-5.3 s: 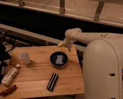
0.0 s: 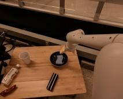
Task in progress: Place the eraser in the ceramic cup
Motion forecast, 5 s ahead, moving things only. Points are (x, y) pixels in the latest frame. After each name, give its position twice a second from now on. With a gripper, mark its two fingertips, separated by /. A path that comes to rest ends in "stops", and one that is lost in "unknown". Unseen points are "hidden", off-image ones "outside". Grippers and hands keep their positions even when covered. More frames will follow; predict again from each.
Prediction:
robot's right gripper: (60, 53)/(73, 54) (60, 55)/(72, 54) (59, 60)/(71, 60) (55, 67)/(68, 67) (55, 68)/(68, 67) (53, 70)/(66, 69) (53, 71)/(66, 70) (50, 75)/(63, 74) (50, 75)/(63, 74) (50, 76)/(63, 75) (50, 76)/(62, 76)

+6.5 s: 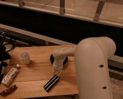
robot's right gripper: (55, 76)/(56, 76) (54, 73)/(55, 73) (53, 71)/(54, 71) (49, 72)/(56, 71) (46, 73)/(58, 72) (46, 72)/(59, 72) (47, 74)/(60, 75) (46, 79)/(60, 81) (47, 79)/(59, 81) (50, 82)/(55, 83) (52, 82)/(53, 82)

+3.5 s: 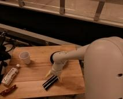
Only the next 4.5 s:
black striped eraser: (51, 82) (50, 82) (50, 82) (50, 82) (49, 82) (49, 83) (49, 83) (48, 83) (48, 82) (48, 82)
robot's right gripper: (46, 79)/(60, 81) (47, 79)/(59, 81) (50, 82)/(55, 83) (52, 82)/(53, 82) (52, 82)/(53, 82) (52, 81)/(53, 82) (52, 81)/(53, 81) (51, 80)/(52, 80) stops

